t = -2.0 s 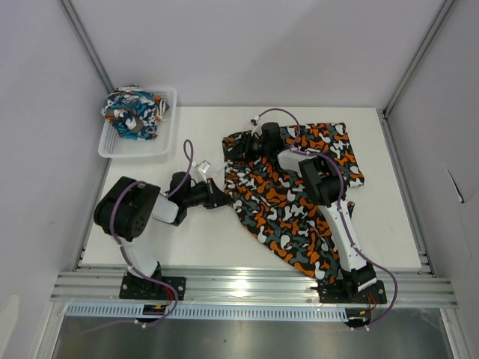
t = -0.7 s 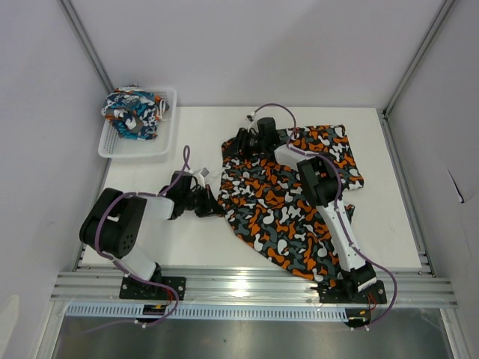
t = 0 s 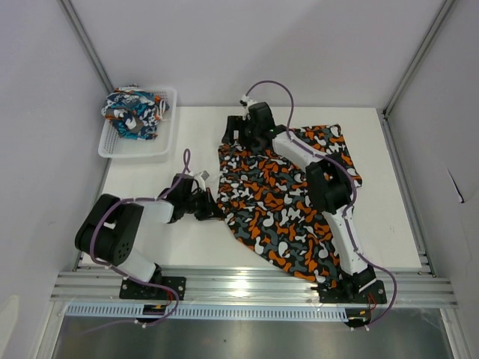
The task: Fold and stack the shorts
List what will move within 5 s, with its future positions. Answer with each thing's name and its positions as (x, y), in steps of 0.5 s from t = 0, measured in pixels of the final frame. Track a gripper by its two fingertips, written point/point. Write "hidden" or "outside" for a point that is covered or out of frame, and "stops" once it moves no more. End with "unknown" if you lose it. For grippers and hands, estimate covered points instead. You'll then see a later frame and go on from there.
orange camouflage shorts: (287, 193) (287, 194) (288, 194) (289, 194) (289, 195) (287, 195) (286, 195) (283, 195) (270, 193) (264, 194) (263, 194)
robot's left gripper: (225, 216)/(225, 216) (226, 217)/(226, 217) (228, 218)/(228, 218) (229, 219)/(229, 219) (229, 222)/(229, 222) (230, 221)/(230, 221) (225, 219)/(225, 219) (221, 218)/(221, 218) (208, 214)/(208, 214) (200, 208)/(200, 208) (200, 208)/(200, 208)
robot's right gripper: (223, 142)/(240, 141) (218, 159)/(237, 154) (220, 165)/(237, 159) (219, 168)/(230, 163) (223, 165)/(230, 162) (223, 156)/(237, 153) (229, 136)/(248, 133) (281, 132)/(301, 133) (306, 165)/(322, 168) (283, 206)/(300, 206) (285, 214)/(300, 215)

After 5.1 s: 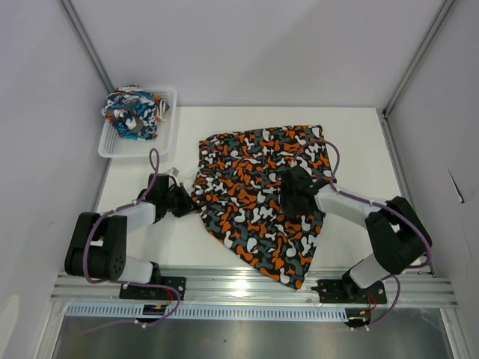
orange camouflage shorts: (263, 194) (262, 186) (261, 177) stops
robot's left gripper: (200, 208)/(200, 208) (200, 204)/(200, 204) (197, 205)/(202, 202) (192, 208)/(205, 201) (183, 211)/(199, 200) (181, 224)/(197, 211) (186, 222)/(200, 208) (186, 219)/(198, 205) (187, 216)/(195, 206) (186, 214)/(193, 205) (190, 211)/(198, 201)
robot's right gripper: (283, 211)/(299, 212) (282, 180)/(296, 182) (287, 177)/(305, 180) (299, 197)/(320, 203) (313, 217)/(329, 230) (306, 241)/(319, 254) (314, 247)/(323, 261) (318, 246)/(319, 248) (318, 245)/(318, 245) stops

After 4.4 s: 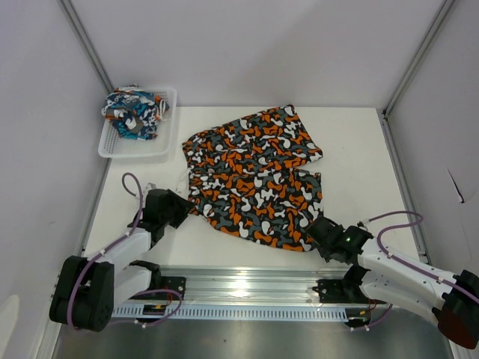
orange camouflage shorts: (257, 179) (257, 178) (257, 178) (257, 177) (258, 176) (259, 173) (262, 166) (264, 160) (265, 155) (265, 151) (263, 150)
robot's left gripper: (186, 214)/(194, 204) (190, 211)/(197, 201) (196, 206)/(197, 205) (193, 207)/(193, 207) (194, 212)/(194, 212) (198, 214)/(198, 214) (203, 214)/(203, 214) (196, 188)/(196, 188) (191, 179)/(191, 179) stops
robot's right gripper: (318, 244)/(318, 244) (318, 244)/(318, 244) (318, 242)/(318, 242) (322, 236)/(322, 236) (335, 232)/(335, 232) (341, 219)/(341, 219) (347, 199)/(347, 199) (352, 158)/(352, 158) (329, 117)/(329, 117) (322, 106)/(322, 106) (342, 118)/(342, 118)

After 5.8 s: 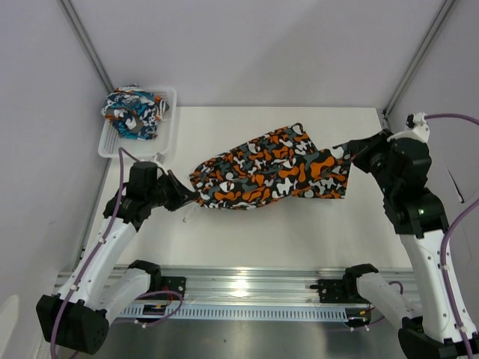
orange camouflage shorts: (273, 171) (268, 170) (263, 168) (261, 165) (257, 165) (255, 164) (252, 164) stops
robot's left gripper: (197, 197)/(197, 197) (182, 191)/(182, 191) (179, 176)/(179, 176) (181, 173)/(181, 173) (176, 168)/(177, 166) (167, 170)/(178, 152) (180, 159)/(193, 149) (193, 158)/(197, 154) (191, 157)/(193, 155) (192, 155)/(194, 154) (199, 154)/(202, 152)
robot's right gripper: (351, 141)/(351, 141) (331, 119)/(331, 119) (315, 112)/(315, 112) (303, 106)/(303, 106) (297, 111)/(297, 111) (290, 107)/(307, 116) (292, 116)/(303, 119) (288, 135)/(297, 138) (291, 137)/(298, 140) (297, 140)/(297, 140) (318, 147)/(318, 147)

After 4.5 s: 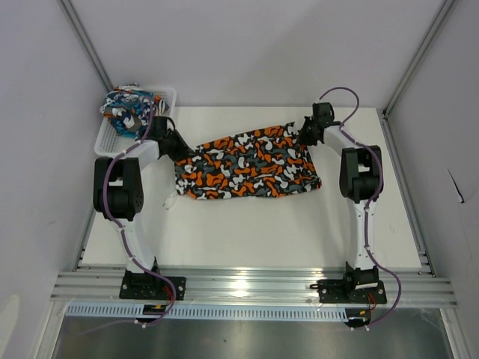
orange camouflage shorts: (251, 164) (251, 164) (251, 165) (251, 165) (251, 165) (261, 166) (272, 167) (275, 167) (273, 166) (268, 162) (263, 160)
robot's left gripper: (192, 155)/(194, 154) (200, 154)/(204, 151) (211, 146)/(222, 141) (253, 168)/(269, 172) (265, 174)/(283, 183) (252, 171)/(270, 179) (224, 169)/(243, 172) (202, 158)/(220, 156) (212, 159)/(228, 157) (211, 169)/(224, 166) (214, 195)/(229, 192)
robot's right gripper: (298, 142)/(298, 142) (318, 146)/(319, 146) (309, 154)/(317, 158) (308, 180)/(316, 185) (303, 181)/(311, 188) (315, 181)/(315, 181) (337, 166)/(347, 178) (313, 172)/(327, 185) (289, 187)/(299, 196) (299, 182)/(299, 182) (297, 163)/(306, 169)

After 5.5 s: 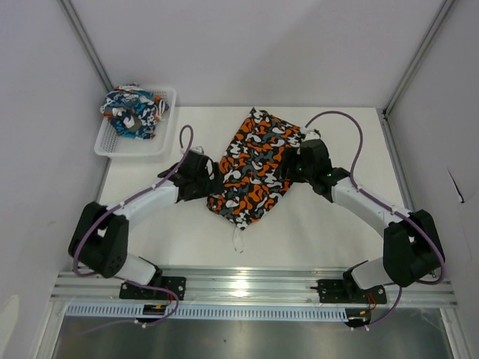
orange camouflage shorts: (260, 165) (260, 165) (262, 165) (263, 169) (262, 171) (261, 172) (261, 173) (263, 177) stops
robot's left gripper: (199, 196)/(222, 190) (199, 208)/(220, 203) (203, 215)/(222, 209) (205, 219)/(223, 212) (205, 220)/(222, 211) (204, 223)/(220, 213) (212, 221)/(225, 209) (203, 220)/(216, 207) (212, 219)/(224, 207) (215, 220)/(227, 207) (212, 217)/(222, 205)
robot's right gripper: (277, 171)/(291, 173) (241, 198)/(244, 198) (227, 210)/(228, 210) (221, 215)/(224, 215) (230, 199)/(234, 199) (230, 213)/(235, 213) (226, 214)/(231, 215) (227, 217)/(232, 218) stops

